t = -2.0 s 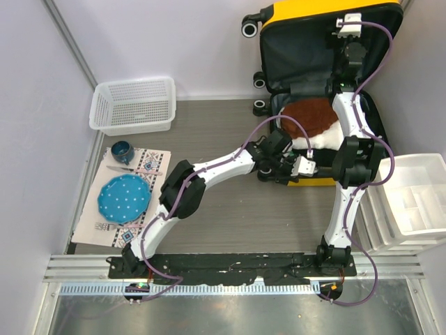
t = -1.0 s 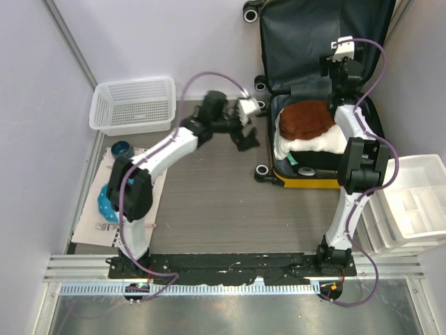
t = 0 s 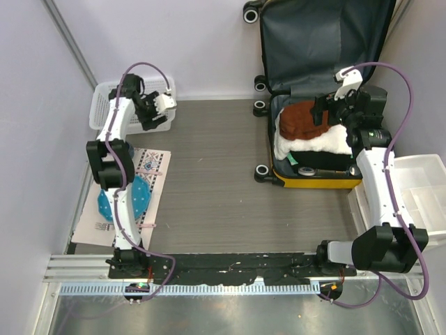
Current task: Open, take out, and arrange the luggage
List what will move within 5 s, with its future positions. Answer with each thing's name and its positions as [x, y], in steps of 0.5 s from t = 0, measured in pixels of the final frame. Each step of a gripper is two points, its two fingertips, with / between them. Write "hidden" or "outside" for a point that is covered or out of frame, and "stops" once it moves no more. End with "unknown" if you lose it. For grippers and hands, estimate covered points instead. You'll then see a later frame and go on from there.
white perforated basket: [132, 105] [134, 105] [174, 110] [207, 144] [211, 154] stops
robot's left gripper: [152, 113]/[157, 128] [148, 126]/[148, 129] [193, 125]/[193, 128] [225, 174]/[226, 177] [223, 167]/[227, 185] [206, 111]/[220, 124] [219, 117]/[231, 126] [223, 116]/[237, 121] [228, 111]/[243, 111] [252, 115]/[268, 107] [267, 120]/[279, 105]
robot's right gripper: [312, 110]/[335, 103] [312, 110]/[336, 105] [316, 111]/[340, 106] [317, 122]/[342, 117] [317, 130]/[342, 122] [300, 130]/[318, 121] [288, 138]/[304, 125] [285, 140]/[299, 127] [290, 137]/[294, 133] [301, 115]/[301, 115] [300, 119]/[300, 119]

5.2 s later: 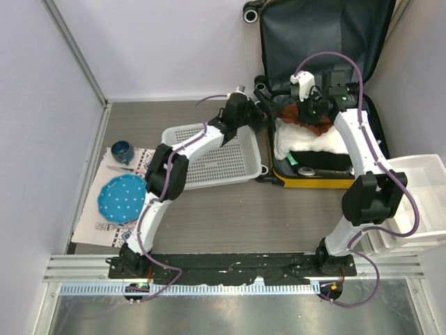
brown towel: [309, 119] [308, 120] [307, 121] [295, 126] [277, 131] [253, 136] [228, 141] [217, 149] [211, 155] [208, 158] [208, 158]
robot's left gripper: [271, 122]/[283, 107] [280, 127]/[291, 111] [282, 121]/[289, 112] [272, 109]/[272, 109] [250, 114]/[250, 114] [232, 114]/[232, 114] [206, 117]/[206, 116] [194, 136]/[195, 135] [171, 130]/[186, 126] [169, 123]/[182, 128] [167, 123]/[181, 128]
robot's right gripper: [299, 120]/[299, 120] [298, 123]/[298, 123] [299, 128]/[299, 128] [287, 129]/[287, 129] [258, 137]/[259, 137] [239, 139]/[239, 138] [213, 145]/[213, 145] [207, 157]/[208, 157] [199, 171]/[206, 157] [228, 164]/[233, 153] [236, 169]/[236, 168]

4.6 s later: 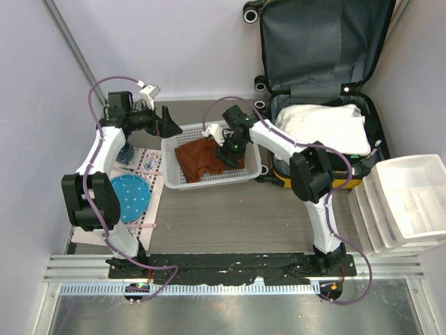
robot's left gripper: [168, 125]/[182, 130] [166, 122]/[180, 126] [166, 122]/[181, 125] [165, 123]/[180, 126] [163, 119]/[178, 123] [154, 106]/[172, 109] [164, 105]/[179, 109] [157, 99]/[175, 100] [190, 93]/[205, 105] [253, 119]/[263, 136] [279, 115]/[288, 134]
robot's right gripper: [229, 169]/[233, 157] [240, 171]/[240, 171] [233, 167]/[235, 154] [234, 166]/[234, 165] [238, 175]/[238, 158] [265, 118]/[277, 106] [280, 150]/[285, 134] [285, 157]/[285, 142] [289, 142]/[289, 141] [303, 122]/[303, 121] [304, 118]/[304, 118]

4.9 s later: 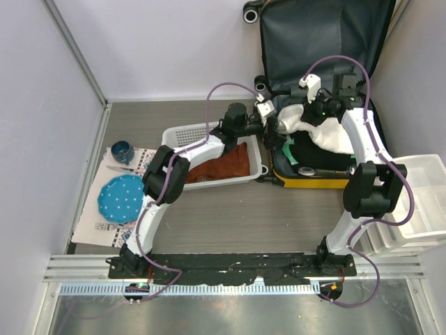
white towel: [328, 128] [328, 128] [328, 128] [328, 128] [328, 127] [328, 125] [327, 123] [326, 121] [309, 128] [278, 137] [253, 138]
robot's left gripper: [277, 120]/[286, 139] [288, 121]/[288, 122] [286, 124]/[286, 125] [287, 125]/[287, 126] [276, 107]/[285, 125] [265, 101]/[275, 118] [279, 112]/[286, 129] [281, 106]/[281, 106] [263, 101]/[263, 101] [230, 100]/[230, 101] [202, 103]/[202, 103]
robot's right gripper: [303, 119]/[304, 119] [305, 119]/[309, 116] [293, 131]/[304, 111] [289, 137]/[293, 117] [292, 117]/[293, 116] [300, 105]/[301, 104] [301, 105]/[302, 104] [305, 107]/[306, 105] [278, 121]/[279, 120] [239, 128]/[239, 127] [214, 132]/[215, 131]

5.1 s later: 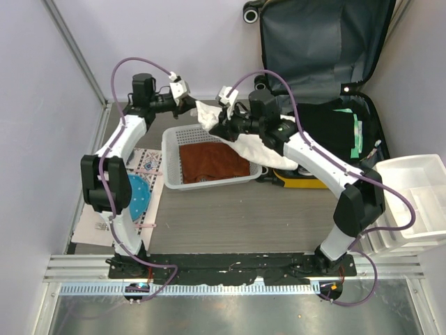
white towel: [251, 137] [226, 139] [219, 144] [214, 150] [210, 154] stops
robot's left gripper: [198, 103]/[198, 103] [175, 112]/[175, 112] [170, 128]/[170, 128] [167, 129]/[168, 135] [142, 111]/[152, 123] [182, 109]/[192, 122] [200, 116]/[209, 130] [203, 121]/[212, 134] [217, 127]/[224, 140] [249, 116]/[260, 126] [288, 112]/[301, 107]
robot's right gripper: [210, 132]/[211, 131] [186, 141]/[186, 140] [180, 158]/[180, 157] [171, 174]/[176, 161] [184, 162]/[191, 148] [291, 104]/[308, 99] [301, 135]/[316, 127] [295, 141]/[306, 135] [316, 132]/[317, 132] [323, 133]/[323, 132] [319, 132]/[319, 132]

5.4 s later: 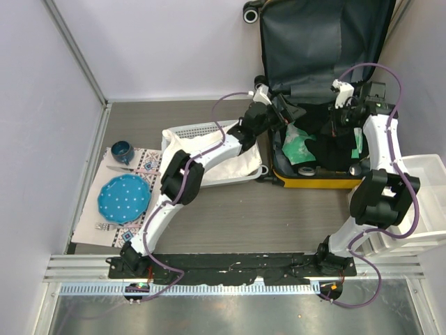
black garment: [326, 136] [327, 138] [327, 140] [303, 140] [284, 138] [280, 137] [280, 137] [280, 137] [272, 132] [261, 126] [254, 122]
robot's left gripper: [290, 119]/[304, 110] [289, 118]/[304, 109] [298, 119]/[299, 118] [277, 112]/[277, 112] [245, 113]/[245, 113] [243, 112]/[243, 112] [243, 112]/[243, 112] [244, 112]/[244, 112] [243, 112]/[244, 112] [241, 102]/[241, 102] [217, 94]/[218, 94]
robot's right gripper: [323, 132]/[323, 132] [326, 136]/[327, 136] [329, 142]/[329, 142] [306, 146]/[307, 146] [313, 139]/[323, 137] [313, 155]/[322, 154] [305, 151]/[317, 150] [278, 160]/[288, 152] [278, 160]/[278, 160] [276, 147]/[276, 147] [240, 150]/[240, 149]

